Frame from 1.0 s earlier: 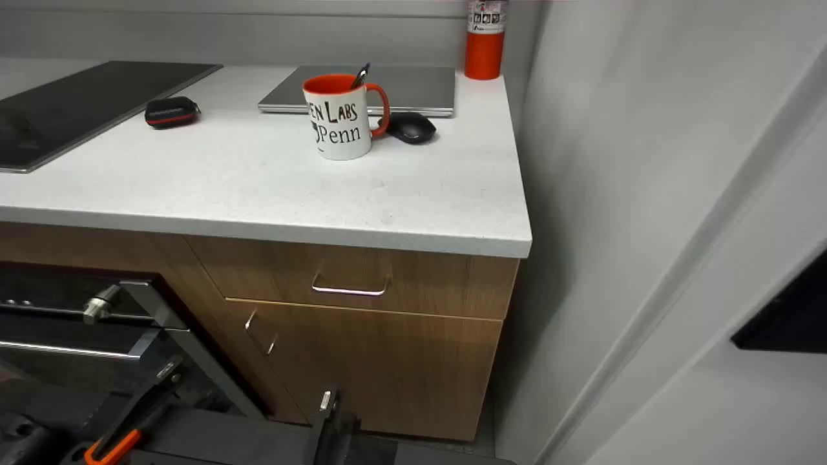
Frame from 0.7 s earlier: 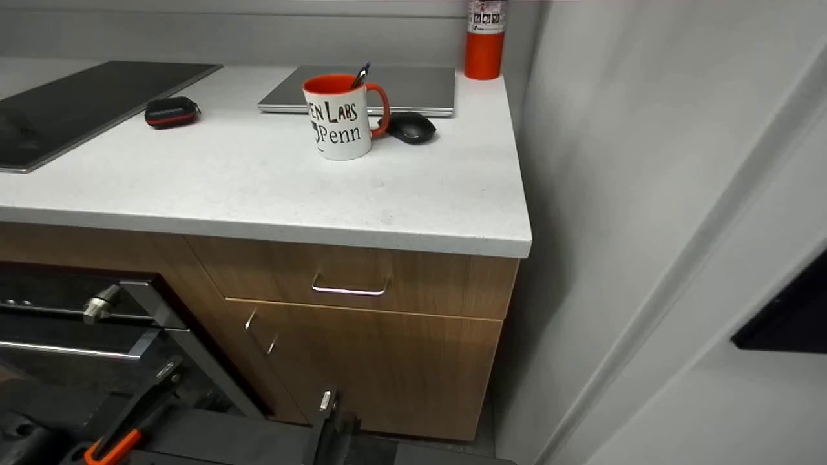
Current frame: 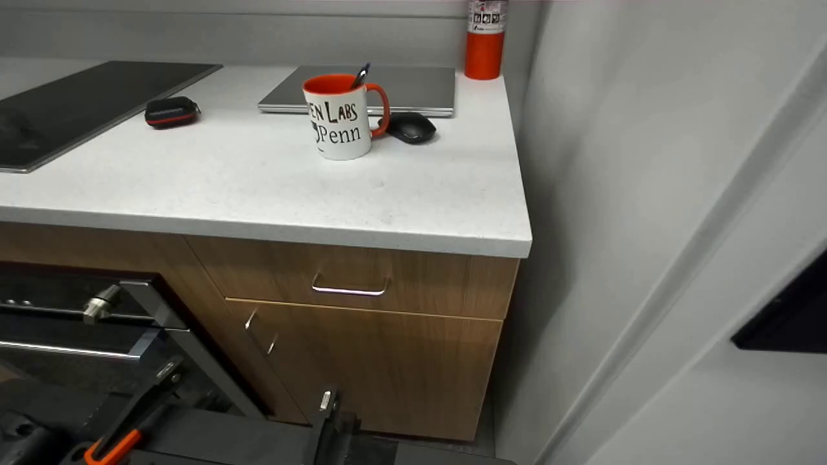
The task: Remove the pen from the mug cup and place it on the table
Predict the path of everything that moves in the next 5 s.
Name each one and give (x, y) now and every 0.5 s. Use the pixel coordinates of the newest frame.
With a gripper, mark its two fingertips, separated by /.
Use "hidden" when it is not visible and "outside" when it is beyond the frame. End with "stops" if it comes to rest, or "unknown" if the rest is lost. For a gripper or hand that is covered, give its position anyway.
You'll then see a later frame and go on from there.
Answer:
black two-finger gripper: outside outside outside (275, 37)/(351, 56) (306, 66)/(370, 84) (330, 76)/(389, 93) (331, 75)/(390, 93) (332, 75)/(391, 93) (336, 74)/(395, 93) (339, 71)/(397, 92) (338, 59)/(392, 85)

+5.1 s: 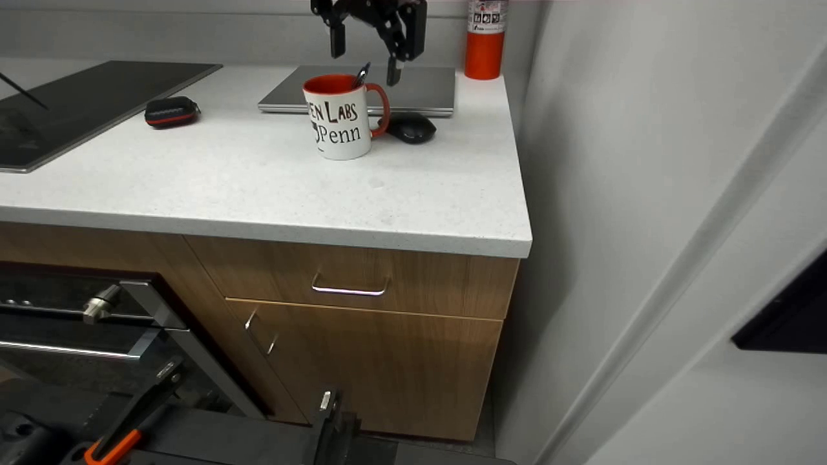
black pen: (348, 105) (348, 105) (350, 102) (353, 75) (340, 16) (282, 51) (224, 85) (181, 115) (197, 128) (213, 141) (225, 151)
black two-finger gripper: (337, 57)/(392, 84) (352, 71)/(373, 83) (360, 70)/(371, 75) (364, 57)/(376, 62) outside outside outside (186, 74)/(201, 81) (199, 76)/(232, 86) (212, 78)/(262, 92) (221, 80)/(284, 96)

